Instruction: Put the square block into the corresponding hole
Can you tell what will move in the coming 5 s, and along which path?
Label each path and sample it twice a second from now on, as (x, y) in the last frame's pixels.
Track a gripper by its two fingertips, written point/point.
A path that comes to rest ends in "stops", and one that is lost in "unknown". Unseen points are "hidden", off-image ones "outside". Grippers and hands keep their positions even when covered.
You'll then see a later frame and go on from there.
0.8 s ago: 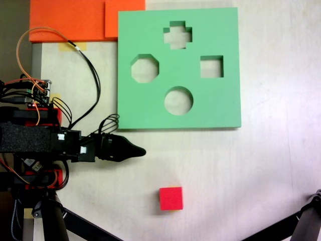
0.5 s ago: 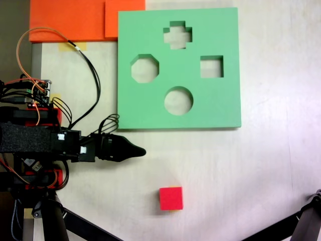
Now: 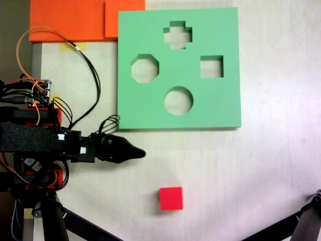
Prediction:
red square block: (171, 199) (171, 199) (171, 199) (171, 199) (171, 199) (171, 196) (168, 197) (161, 189) (180, 139) (202, 89) (207, 70)
gripper: (119, 149)/(135, 147) (111, 159)/(130, 163) (98, 157)/(128, 166) (115, 164)/(161, 178) (125, 168)/(171, 184) (136, 174)/(172, 187) (145, 183)/(167, 193) (139, 178)/(161, 188) (156, 137)/(180, 133) (183, 92)/(204, 79) (187, 80)/(206, 64)

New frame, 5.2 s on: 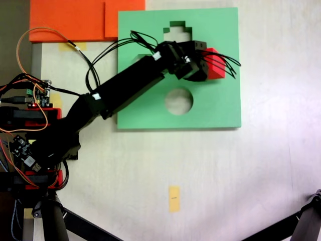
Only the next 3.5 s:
gripper: (192, 74)/(209, 58) (190, 72)/(208, 56) (190, 71)/(207, 55) (189, 76)/(210, 56) (160, 85)/(197, 50) (141, 125)/(176, 112) (131, 144)/(144, 141) (120, 146)/(136, 144)

